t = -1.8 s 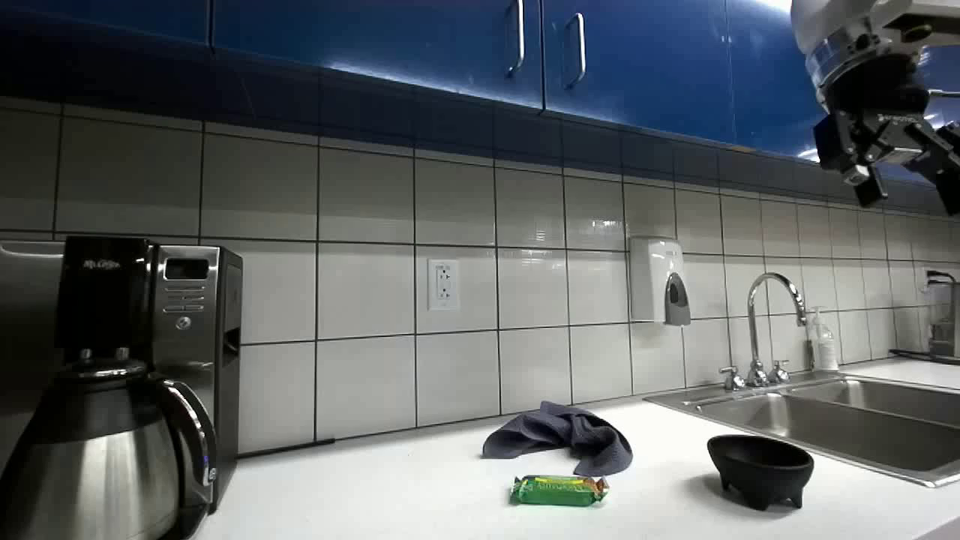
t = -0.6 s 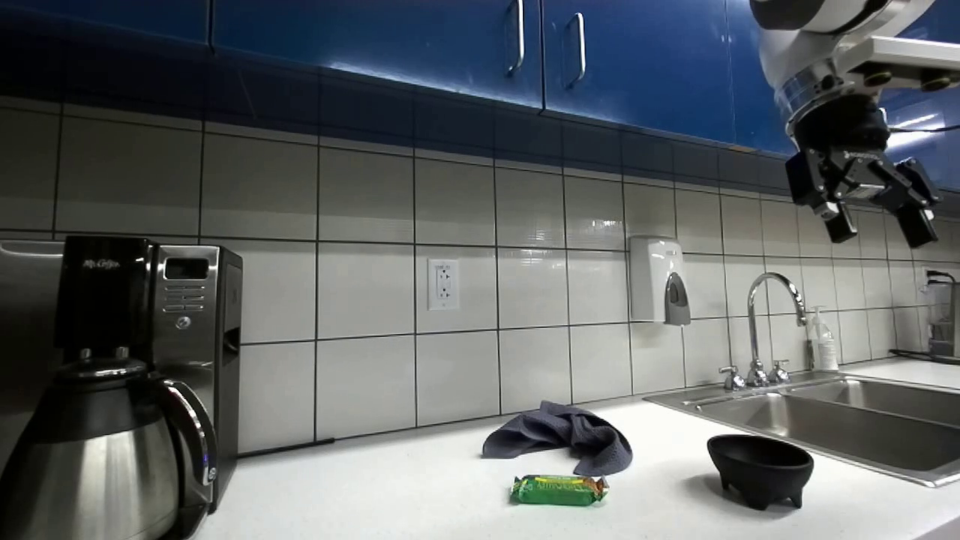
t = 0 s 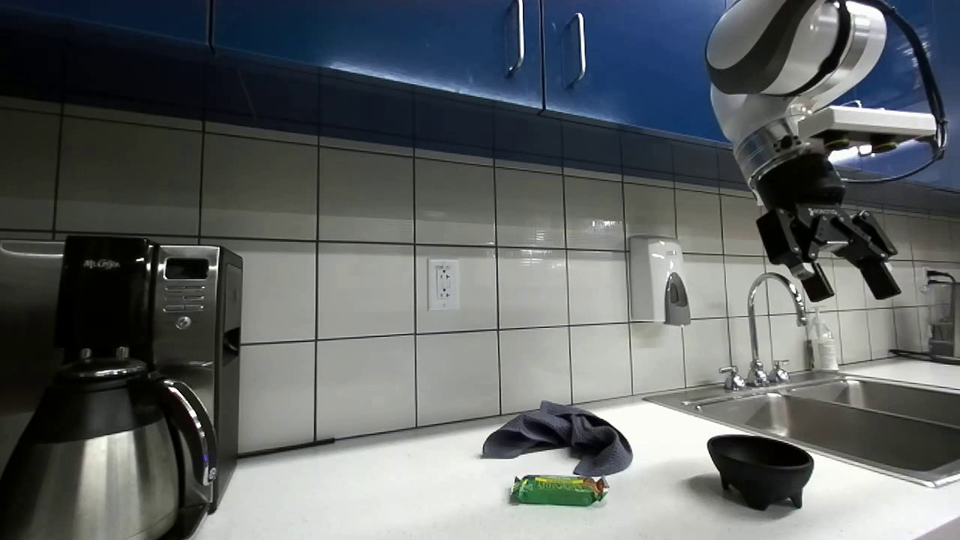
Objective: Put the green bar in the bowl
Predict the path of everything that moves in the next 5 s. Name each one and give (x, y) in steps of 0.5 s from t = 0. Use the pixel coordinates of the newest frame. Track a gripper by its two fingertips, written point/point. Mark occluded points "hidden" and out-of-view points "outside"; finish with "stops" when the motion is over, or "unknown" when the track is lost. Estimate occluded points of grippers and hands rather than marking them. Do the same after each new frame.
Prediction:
gripper: (885, 297)/(828, 298) (876, 336)/(829, 342) (836, 363)/(816, 373) (769, 368)/(772, 382) (710, 376)/(717, 390) (668, 399)/(681, 415) (644, 427)/(656, 446) (622, 441)/(630, 462) (599, 449)/(606, 473) (585, 460)/(590, 485) (567, 464)/(568, 490)

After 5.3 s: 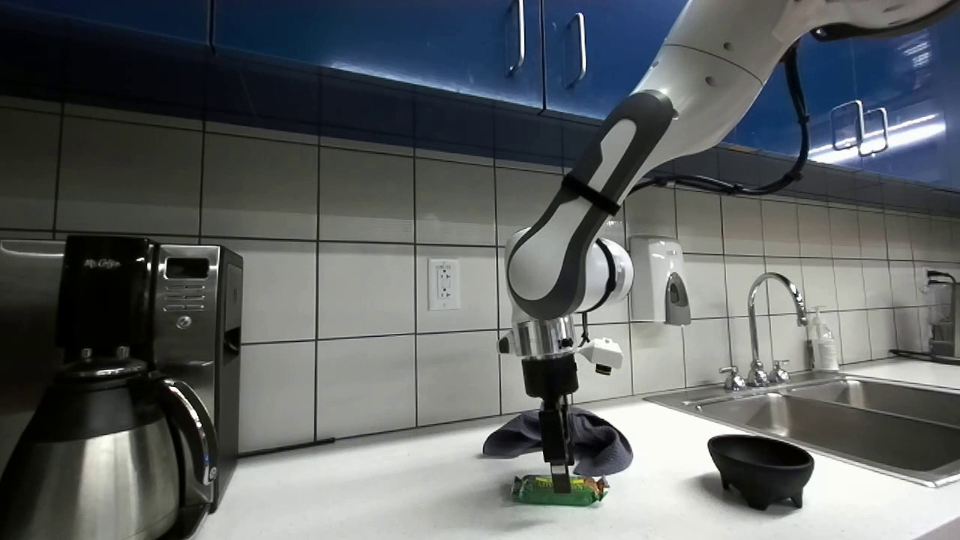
green snack bar: (558, 490) (558, 490) (558, 490) (558, 490) (558, 490) (558, 488) (557, 482) (560, 458) (581, 442) (613, 431) (647, 419)
gripper: (564, 465)/(564, 490) (564, 464)/(564, 490) (564, 467)/(565, 493) (557, 466)/(560, 493) (554, 471)/(555, 498) (550, 479)/(551, 493) (550, 478)/(550, 490) (549, 453)/(547, 464) (574, 437)/(570, 447) (607, 425)/(601, 435) (642, 413)/(633, 421)

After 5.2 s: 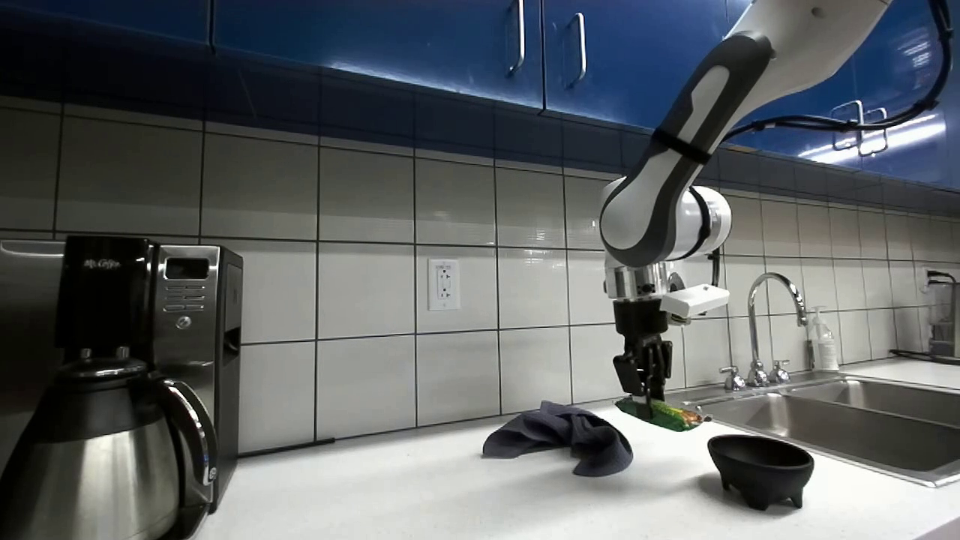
green snack bar: (660, 414) (694, 412) (726, 412) (738, 420) (738, 431) (738, 443) (731, 447) stops
gripper: (655, 409)/(645, 417) (688, 406)/(676, 414) (726, 409)/(713, 416) (734, 409)/(720, 416) (734, 427)/(721, 435) (732, 437)/(720, 445) (730, 431)/(712, 444) (726, 419)/(699, 439) (726, 396)/(695, 410) (737, 379)/(705, 392) (768, 392)/(736, 406)

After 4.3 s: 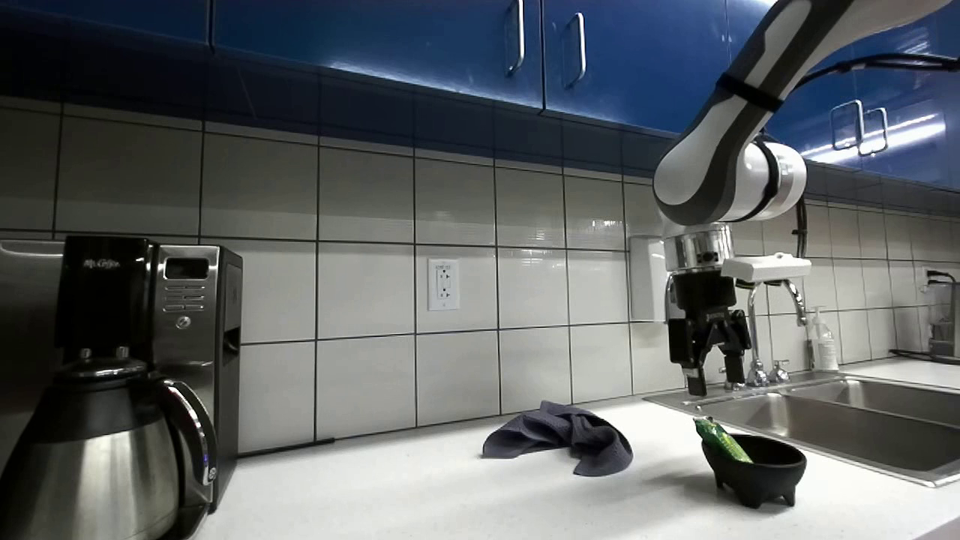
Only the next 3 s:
gripper: (733, 382)/(701, 395) (756, 387)/(724, 401) (779, 393)/(745, 408) stops

